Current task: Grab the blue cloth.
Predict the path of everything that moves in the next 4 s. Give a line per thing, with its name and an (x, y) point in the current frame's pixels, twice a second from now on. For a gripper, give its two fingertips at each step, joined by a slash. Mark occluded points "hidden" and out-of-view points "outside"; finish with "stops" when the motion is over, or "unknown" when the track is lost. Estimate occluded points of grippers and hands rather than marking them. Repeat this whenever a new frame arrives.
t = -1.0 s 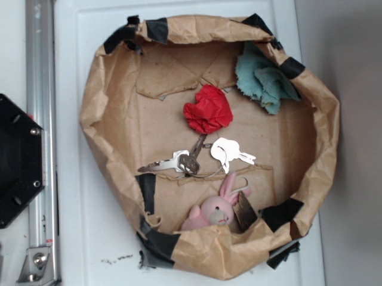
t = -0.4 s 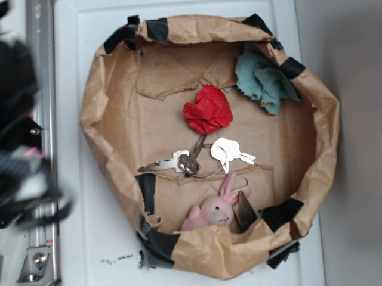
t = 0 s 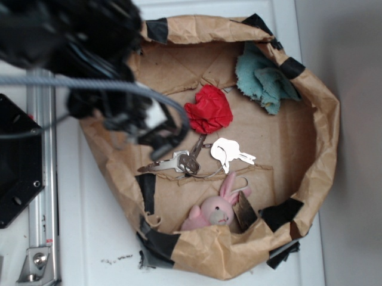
blue cloth: (264, 79) (264, 79) (264, 79) hidden hidden hidden hidden hidden (279, 108)
black robot gripper: (98, 118)/(124, 95) (183, 141)/(190, 95) (222, 118)/(228, 71) (248, 111)/(257, 66) (252, 109)/(261, 66) (255, 101)/(262, 66) (260, 90)/(264, 71) (263, 94)/(266, 84) (267, 108)/(272, 99)

